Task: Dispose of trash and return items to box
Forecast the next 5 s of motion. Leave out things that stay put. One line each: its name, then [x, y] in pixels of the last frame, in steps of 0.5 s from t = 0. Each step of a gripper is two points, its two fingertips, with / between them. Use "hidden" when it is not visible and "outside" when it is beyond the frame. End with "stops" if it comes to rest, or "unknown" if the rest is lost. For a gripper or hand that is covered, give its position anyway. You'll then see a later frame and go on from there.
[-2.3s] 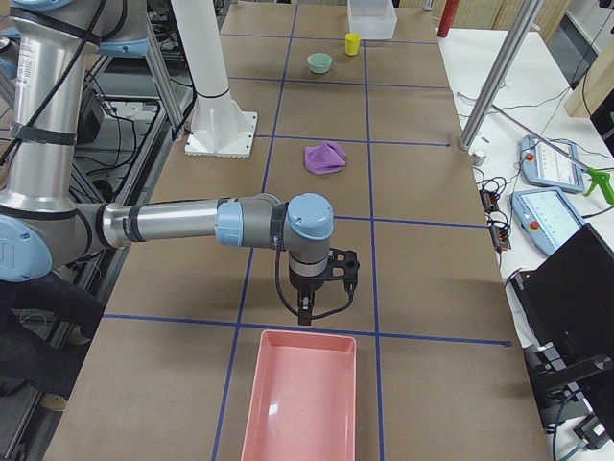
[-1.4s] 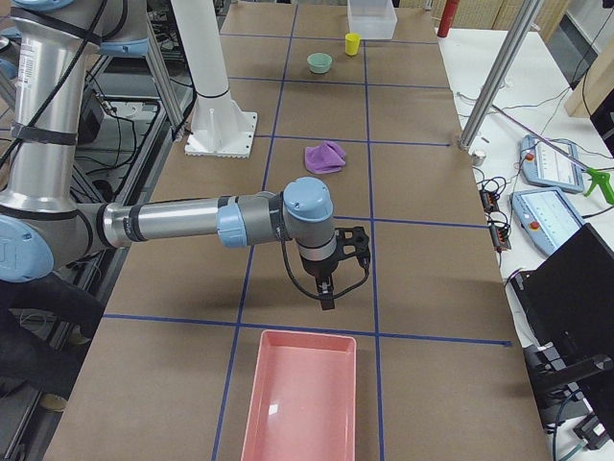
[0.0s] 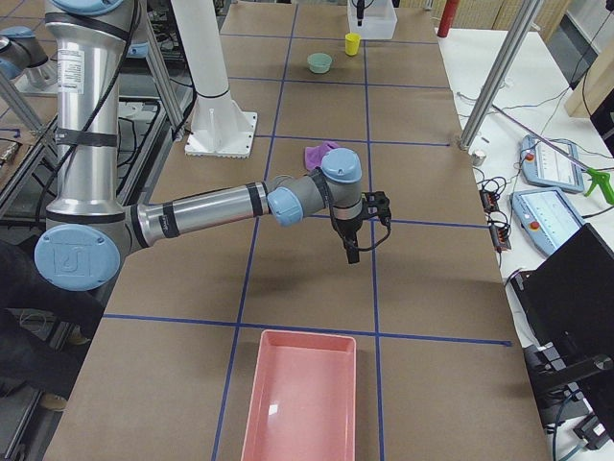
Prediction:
yellow cup: [352, 44] [352, 44] [355, 40] [358, 36] [361, 25] [365, 11] [366, 3] [361, 7] stops
right gripper: [360, 26]/[360, 23] [356, 36]/[356, 33] [357, 34]/[357, 31] [359, 30]/[359, 27] outside outside outside [360, 2]/[360, 0] outside outside outside

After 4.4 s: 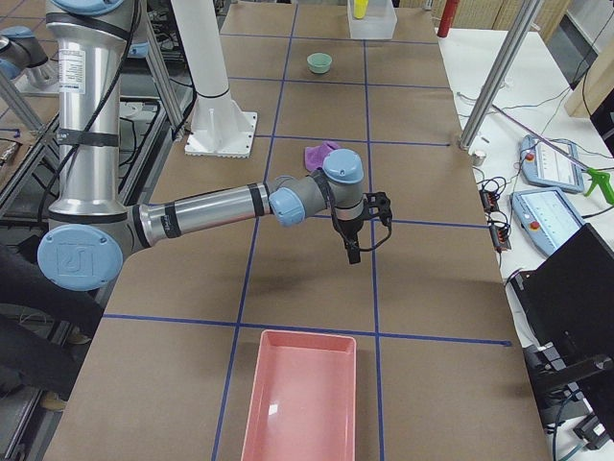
light green bowl: [319, 63] [319, 63] [319, 63] [319, 63] [319, 63] [321, 64] [326, 59] [337, 44] [349, 31] [361, 21] [373, 11]
right gripper: outside outside [352, 17]/[353, 14] [332, 36]/[333, 33] [323, 50]/[323, 47] [323, 57]/[323, 55] [328, 54]/[328, 51] [339, 39]/[339, 36] [350, 26]/[350, 23] [362, 16]/[362, 13] [373, 5]/[373, 2]

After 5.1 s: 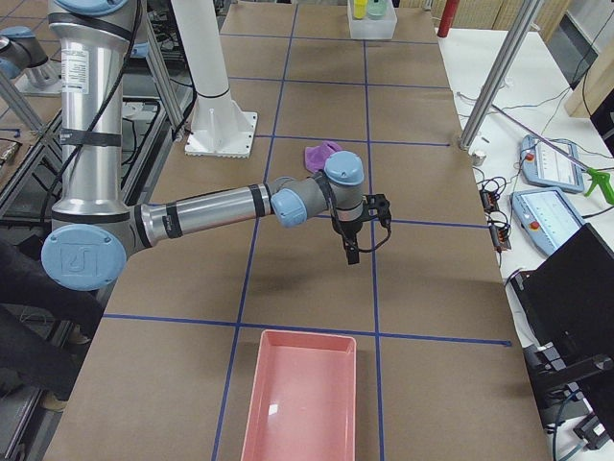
left gripper: [353, 264]/[353, 259] [354, 264]/[354, 259] [354, 263]/[354, 258] [356, 253]/[356, 248] [357, 243]/[357, 238] [348, 207]/[348, 203] [334, 163]/[334, 158] [321, 151]/[323, 148] [318, 150]/[321, 147] [322, 148]/[324, 145] [331, 149]/[332, 146]

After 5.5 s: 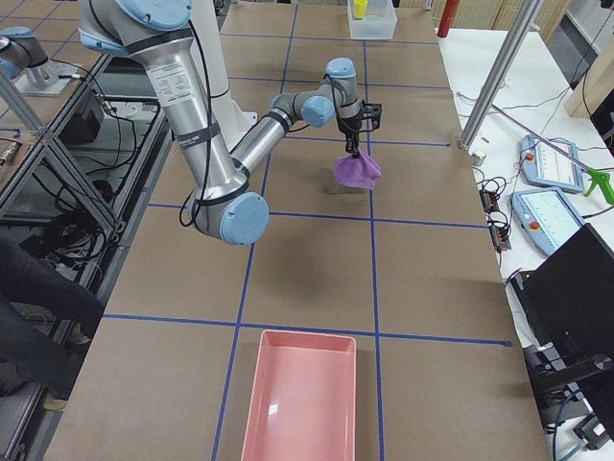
purple cloth: [357, 171] [348, 227] [338, 284] [329, 328] [319, 358] [309, 388] stops
left gripper: [353, 156]/[355, 153] [350, 215]/[352, 212] [348, 275]/[349, 271] [343, 322]/[343, 317] [334, 352]/[335, 347] [326, 383]/[326, 378] [326, 365]/[326, 360] [326, 340]/[326, 336] [327, 316]/[327, 311] stops

